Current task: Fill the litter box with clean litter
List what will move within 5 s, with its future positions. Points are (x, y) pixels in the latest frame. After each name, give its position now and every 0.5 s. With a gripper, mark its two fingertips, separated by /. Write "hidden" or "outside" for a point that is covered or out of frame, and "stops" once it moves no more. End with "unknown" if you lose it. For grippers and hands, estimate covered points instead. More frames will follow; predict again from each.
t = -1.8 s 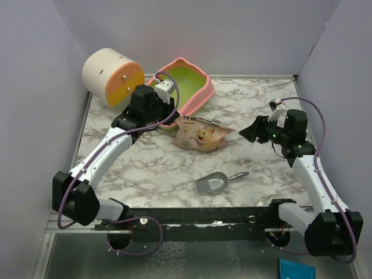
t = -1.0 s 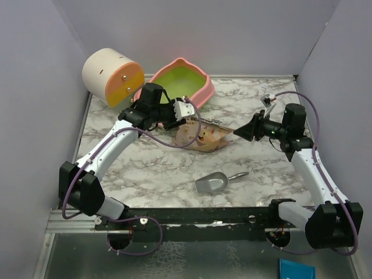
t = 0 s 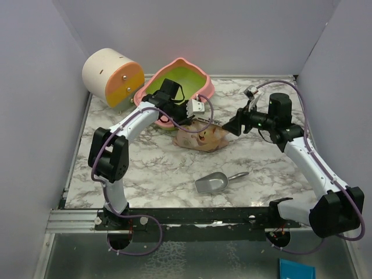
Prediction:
long metal bag clip: (208, 121) (210, 126) (209, 125) (208, 124) (210, 124) (219, 120) (243, 118) (269, 129) (264, 136) (261, 138) (261, 138)
robot's left gripper: (192, 124)/(192, 124) (191, 125)/(191, 126) (189, 118)/(190, 122) (186, 118)/(188, 121) (186, 117)/(188, 121) (186, 119)/(189, 126) (183, 110)/(187, 117) (168, 99)/(177, 102) (175, 108)/(183, 108) (181, 112)/(187, 111) (173, 108)/(179, 107)
robot's right gripper: (223, 126)/(230, 120) (212, 120)/(217, 109) (210, 128)/(216, 117) (211, 127)/(217, 118) (214, 125)/(215, 123) (217, 121)/(218, 120) (257, 103)/(259, 103) (271, 127)/(273, 128) (264, 129)/(274, 134) (258, 123)/(268, 126) (254, 126)/(264, 127)

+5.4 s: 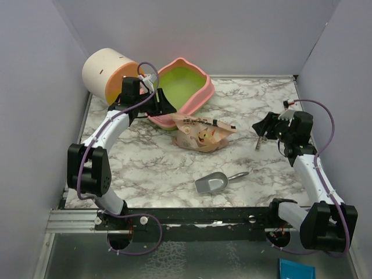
beige cat litter bag: (203, 133) (202, 132) (202, 128) (202, 127) (203, 128) (203, 128) (203, 128) (203, 128) (205, 126) stops
robot's left gripper: (169, 111)/(176, 110) (177, 111)/(182, 108) (186, 106)/(189, 104) (192, 103)/(193, 103) (190, 109)/(190, 109) (190, 107)/(190, 107) (191, 106)/(191, 107) (193, 105)/(193, 105) (192, 103)/(193, 103) (193, 98)/(193, 98) (193, 99)/(193, 99)
robot's right gripper: (254, 125)/(263, 126) (254, 125)/(263, 126) (253, 125)/(262, 126) (240, 118)/(247, 116) (228, 111)/(233, 109) (219, 117)/(223, 113) (215, 117)/(218, 111) (214, 123)/(215, 123) (223, 108)/(224, 108) (225, 103)/(226, 102) (223, 108)/(224, 107)

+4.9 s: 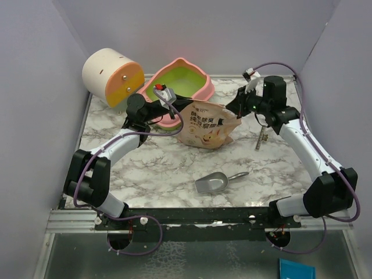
robot's right gripper: (225, 107)/(226, 106) (217, 117)/(218, 116) (225, 111)/(226, 110) (220, 122)/(221, 122) (219, 115)/(220, 114) (218, 122)/(218, 121) (220, 136)/(220, 135) (212, 138)/(213, 137) (210, 131)/(211, 130) (217, 121)/(226, 116) (220, 137)/(226, 133)

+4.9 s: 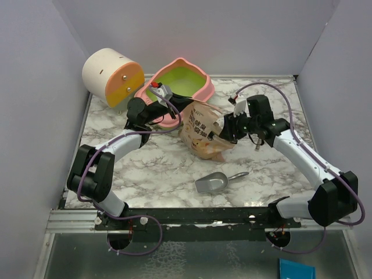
beige cat litter bag: (206, 130) (205, 127) (205, 122) (207, 119) stops
metal scoop: (218, 181) (218, 181) (218, 181) (218, 181) (218, 181) (218, 181) (218, 181) (218, 181) (210, 169) (203, 156) (198, 158)
robot's left gripper: (192, 98)/(193, 98) (192, 97)/(192, 98) (193, 94)/(193, 94) (187, 85)/(191, 91) (195, 135)/(197, 138) (201, 165)/(204, 169) (203, 173)/(205, 178) (205, 178)/(206, 181) (203, 163)/(203, 163) (189, 158)/(189, 158) (184, 160)/(184, 160)
robot's right gripper: (220, 136)/(227, 132) (224, 123)/(225, 123) (227, 110)/(228, 110) (226, 96)/(239, 94) (239, 133)/(247, 133) (240, 154)/(249, 155) (239, 155)/(248, 157) (239, 156)/(248, 157) (235, 155)/(244, 156) (223, 143)/(230, 141) (221, 145)/(228, 142)

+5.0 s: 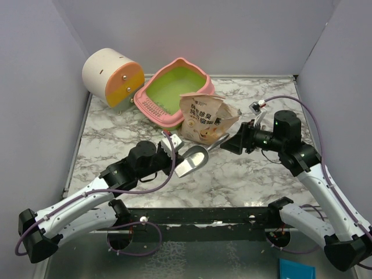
metal scoop: (198, 158) (198, 158) (200, 161) (201, 161) (203, 162) (208, 155) (225, 129) (242, 109) (241, 103) (235, 101) (234, 101)
robot's left gripper: (184, 159)/(184, 159) (186, 160)/(186, 161) (187, 163)/(187, 163) (189, 162)/(189, 162) (190, 163)/(191, 163) (191, 157)/(194, 162) (188, 99)/(202, 119) (189, 87)/(196, 106) (187, 89)/(192, 105) (192, 103)/(192, 105) (190, 108)/(190, 108)
robot's right gripper: (221, 145)/(228, 142) (216, 149)/(221, 146) (214, 148)/(217, 145) (213, 151)/(215, 148) (214, 153)/(215, 152) (216, 150)/(218, 149) (237, 123)/(241, 122) (249, 104)/(254, 103) (246, 100)/(251, 99) (237, 97)/(242, 97) (236, 94)/(241, 93)

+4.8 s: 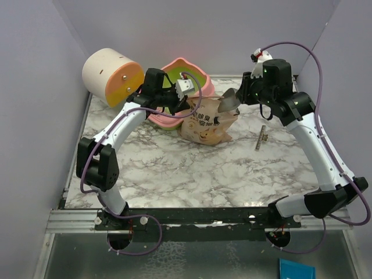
beige cat litter bag: (207, 120) (207, 120) (207, 122) (207, 125) (207, 125) (206, 124) (206, 125) (205, 127) (205, 128) stops
metal scoop: (234, 99) (232, 105) (228, 113) (223, 120) (222, 120) (220, 121) (218, 122) (214, 126) (214, 132) stops
robot's left gripper: (191, 107)/(191, 107) (191, 107)/(191, 107) (197, 103)/(197, 103) (192, 111)/(192, 111) (195, 110)/(195, 111) (199, 109)/(199, 109) (200, 109)/(200, 110) (201, 109)/(201, 110) (202, 110)/(202, 110) (199, 113)/(200, 113) (197, 113)/(198, 113)
robot's right gripper: (238, 93)/(243, 93) (234, 100)/(238, 100) (229, 110)/(234, 110) (225, 116)/(229, 115) (224, 117)/(228, 116) (217, 118)/(221, 117) (212, 117)/(215, 117) (210, 121)/(213, 121) (214, 127)/(217, 128) (215, 127)/(217, 128) (223, 126)/(224, 127)

